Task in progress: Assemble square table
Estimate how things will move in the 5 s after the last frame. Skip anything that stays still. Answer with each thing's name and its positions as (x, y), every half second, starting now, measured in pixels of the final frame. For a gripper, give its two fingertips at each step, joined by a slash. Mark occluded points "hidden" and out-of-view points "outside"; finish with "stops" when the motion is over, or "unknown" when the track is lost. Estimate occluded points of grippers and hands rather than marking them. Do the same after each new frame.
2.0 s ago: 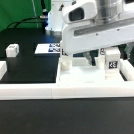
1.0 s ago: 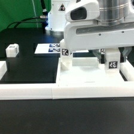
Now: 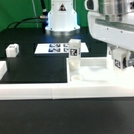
white table leg: (122, 63) (127, 60) (121, 61) (122, 61) (123, 61) (124, 62) (123, 62) (124, 62) (124, 62) stops
robot gripper: (114, 60)/(126, 67) (122, 58)/(132, 66) (115, 54)/(133, 66) (113, 57)/(133, 63) (112, 59)/(133, 61) (114, 59)/(130, 62) (114, 59)/(126, 64) (118, 58)/(126, 67) (117, 60)/(129, 64) (117, 61)/(133, 62) (116, 60)/(132, 63)

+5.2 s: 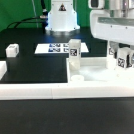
robot gripper: (116, 59)/(130, 64) (118, 57)/(129, 65) (115, 59)/(133, 65) (114, 63)/(133, 64) (115, 63)/(131, 65) (116, 62)/(128, 67) (114, 62)/(131, 67) (112, 62)/(133, 66) (111, 63)/(133, 65) (114, 63)/(131, 66) (119, 61)/(127, 68)

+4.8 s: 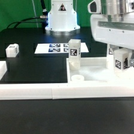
robot gripper: (115, 62)/(128, 67) (124, 60)/(124, 70) (117, 57)/(132, 70) (111, 61)/(133, 69) (112, 63)/(133, 68) (116, 62)/(129, 69) (122, 61)/(124, 69) (123, 60)/(123, 69) (117, 61)/(128, 67) (111, 61)/(133, 66) (110, 64)/(133, 66)

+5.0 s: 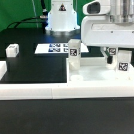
white table leg: (75, 54) (74, 54) (73, 54) (74, 52) (74, 51) (73, 54) stops
white table leg: (123, 65) (123, 65) (121, 66) stops
robot gripper: (110, 64)/(133, 66) (114, 64)/(131, 67) (115, 63)/(127, 69) (119, 62)/(123, 70) (122, 60)/(120, 71) (121, 53)/(120, 66) (120, 41)/(120, 53) (119, 29)/(121, 40) (84, 23)/(93, 24) (63, 21)/(79, 19) (52, 26)/(74, 23)

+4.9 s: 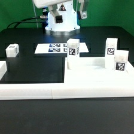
robot gripper: (59, 23)/(80, 19) (23, 39)/(49, 36) (5, 43)/(31, 40) (0, 48)/(22, 47) (0, 54)/(15, 52) (3, 52)/(23, 50) (5, 53)/(23, 51) (4, 51)/(20, 50) (6, 52)/(19, 52) (5, 52)/(17, 51) (5, 52)/(17, 51)

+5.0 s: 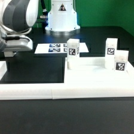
white table leg: (11, 50) (17, 37) (20, 30) (27, 29) (32, 33) (65, 42) (71, 44) (71, 52) (73, 57) (75, 61) (75, 63)
robot gripper: (5, 52)/(17, 51) (10, 39)/(22, 39) (11, 32)/(25, 32) (18, 29)/(34, 30) (23, 30)/(40, 31) (56, 35)/(74, 36) (62, 39)/(80, 39) (62, 47)/(80, 48) (65, 51)/(82, 52) (66, 56)/(83, 57) (66, 58)/(84, 60)

